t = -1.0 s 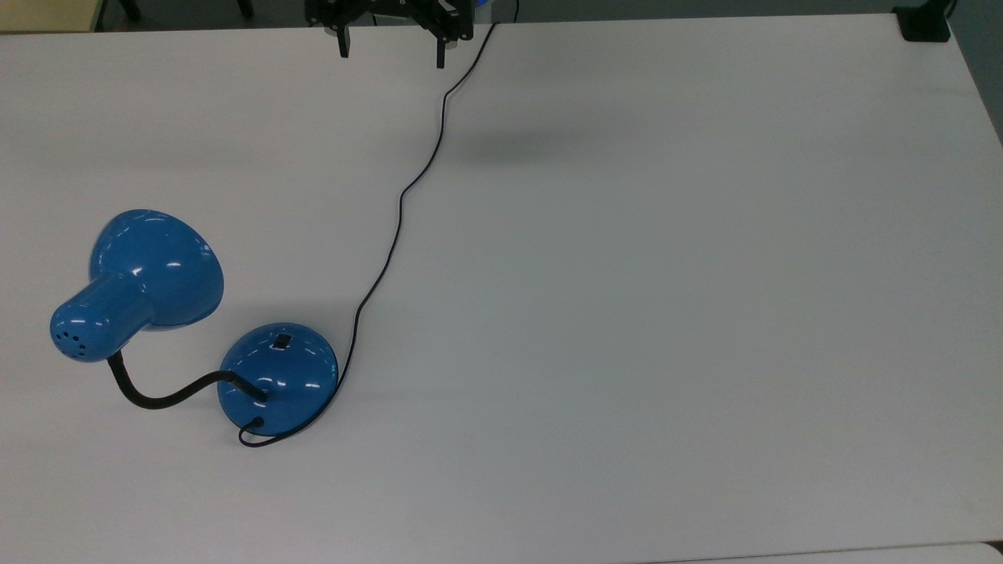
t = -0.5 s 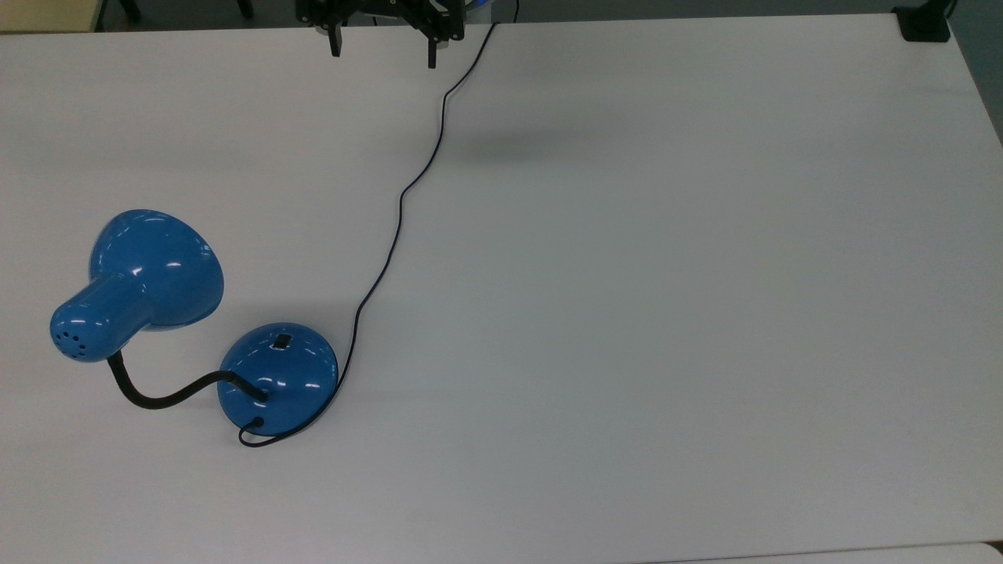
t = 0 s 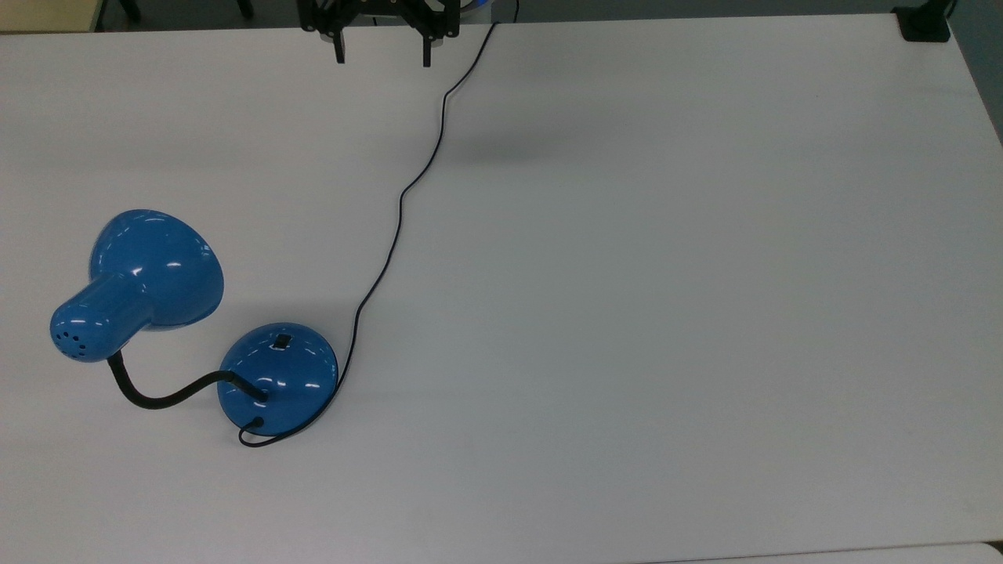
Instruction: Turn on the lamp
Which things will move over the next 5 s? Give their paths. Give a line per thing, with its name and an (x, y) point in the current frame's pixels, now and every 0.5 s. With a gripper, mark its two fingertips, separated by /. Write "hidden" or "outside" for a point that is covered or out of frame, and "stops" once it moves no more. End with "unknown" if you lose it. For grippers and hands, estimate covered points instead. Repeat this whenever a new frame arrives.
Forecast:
gripper: (344, 57)/(421, 59) (372, 64)/(395, 63) (377, 63)/(378, 63) (342, 73)/(342, 73) (302, 133)/(302, 134) (305, 200)/(306, 200) (305, 258)/(306, 258) (294, 292)/(295, 292) (279, 314)/(279, 314) (276, 331)/(277, 331) (275, 342)/(276, 342)

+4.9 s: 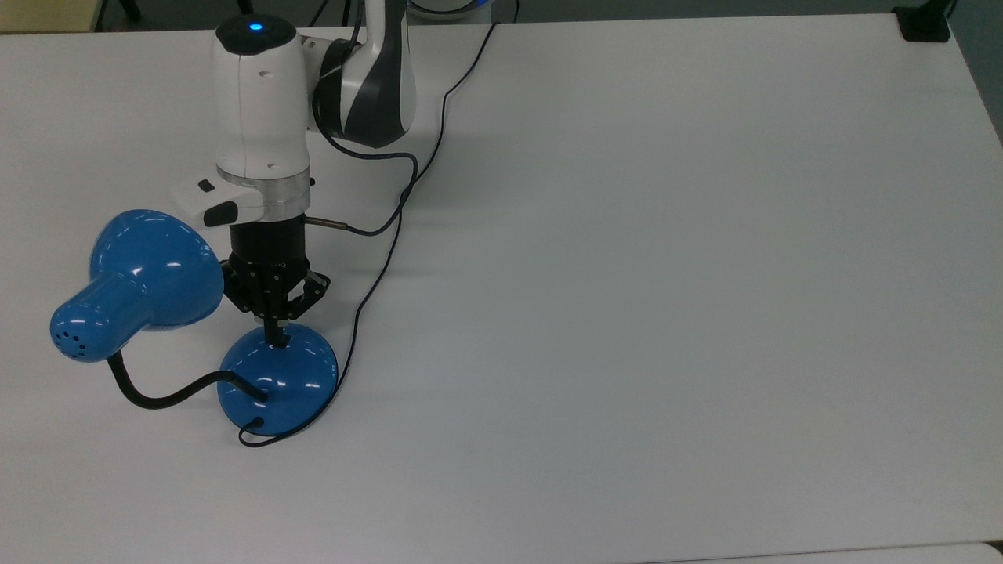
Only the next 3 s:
gripper: (274, 340)/(275, 340) (276, 346)/(276, 346) (271, 351)/(272, 351) (306, 326)/(307, 326) (386, 204)/(388, 204) (408, 98)/(434, 96) (372, 76)/(458, 75)

